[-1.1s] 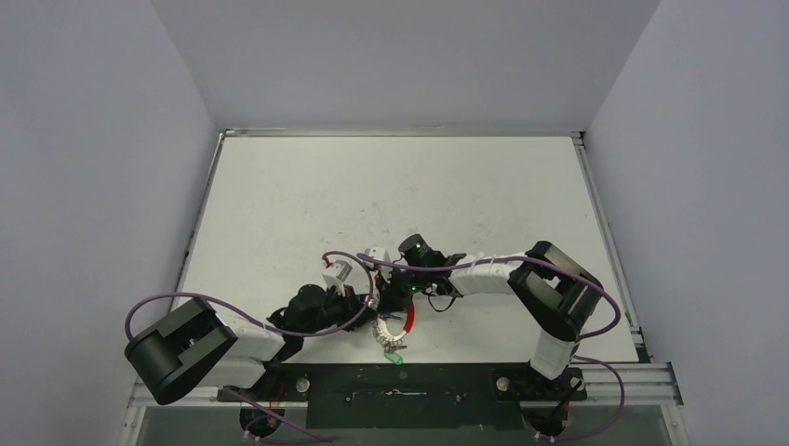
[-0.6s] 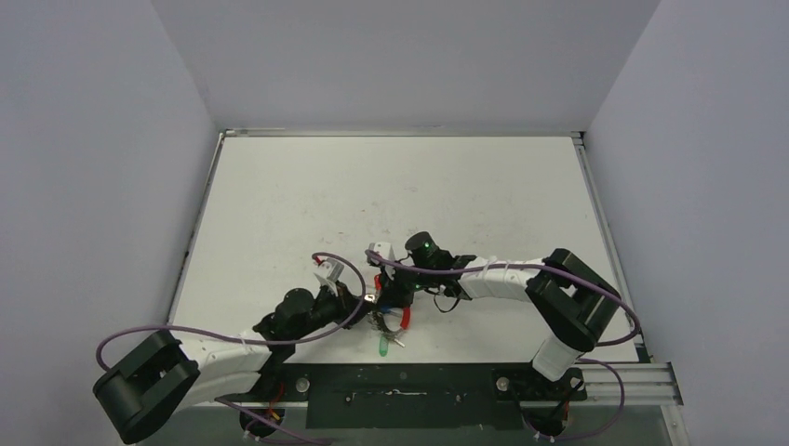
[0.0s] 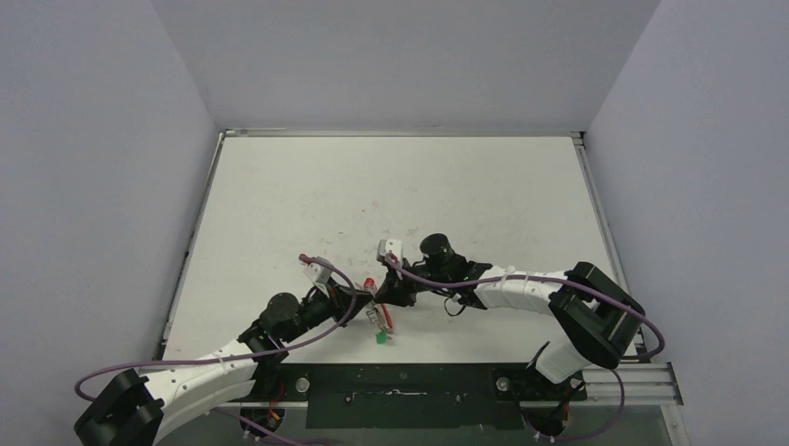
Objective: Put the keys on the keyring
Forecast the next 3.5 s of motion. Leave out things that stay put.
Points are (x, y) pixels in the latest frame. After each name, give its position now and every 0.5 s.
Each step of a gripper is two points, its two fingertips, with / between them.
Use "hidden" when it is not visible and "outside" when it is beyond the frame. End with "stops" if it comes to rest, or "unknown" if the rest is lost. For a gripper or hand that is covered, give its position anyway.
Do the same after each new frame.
large keyring with red handle: (381, 314) (377, 308) (389, 285) (398, 277) stops
key with red tag: (371, 290) (376, 293) (380, 279) (383, 256) (377, 254) stops
robot's left gripper: (371, 293)/(372, 294) (372, 287)/(373, 288) (383, 259)/(385, 260) (384, 243)/(397, 257) (318, 213)/(349, 225) (268, 235)/(304, 236) (251, 242)/(286, 239) (250, 236)/(286, 234)
robot's right gripper: (374, 301)/(375, 298) (383, 297)/(386, 277) (402, 277)/(417, 244) (421, 264)/(441, 239) (478, 236)/(512, 228) (508, 242)/(544, 242) (505, 235)/(541, 238) (503, 226)/(538, 227)

